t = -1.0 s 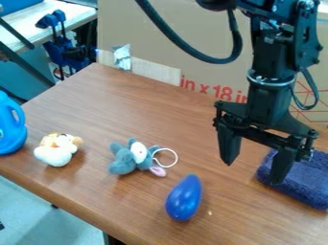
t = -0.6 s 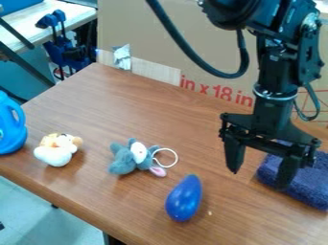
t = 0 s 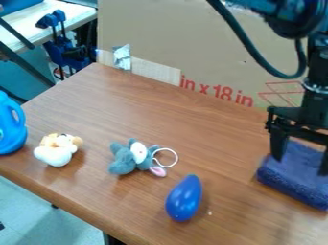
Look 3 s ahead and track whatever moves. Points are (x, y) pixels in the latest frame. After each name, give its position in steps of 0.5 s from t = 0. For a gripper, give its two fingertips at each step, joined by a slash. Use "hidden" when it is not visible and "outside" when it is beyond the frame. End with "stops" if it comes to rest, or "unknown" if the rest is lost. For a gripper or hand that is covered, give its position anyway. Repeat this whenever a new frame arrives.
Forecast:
purple folded towel: (304, 175) (305, 174) (285, 166) (229, 154) (201, 144) (179, 135) (158, 126)
grey plush mouse with ring: (136, 158) (136, 158) (136, 158) (136, 158) (134, 158) (131, 159) (128, 159)
black robot gripper: (278, 161)/(322, 176) (284, 177)/(326, 192) (267, 172)/(305, 186) (214, 160)/(249, 170) (184, 143)/(219, 152) (160, 127)/(195, 133) (136, 110)/(171, 114)

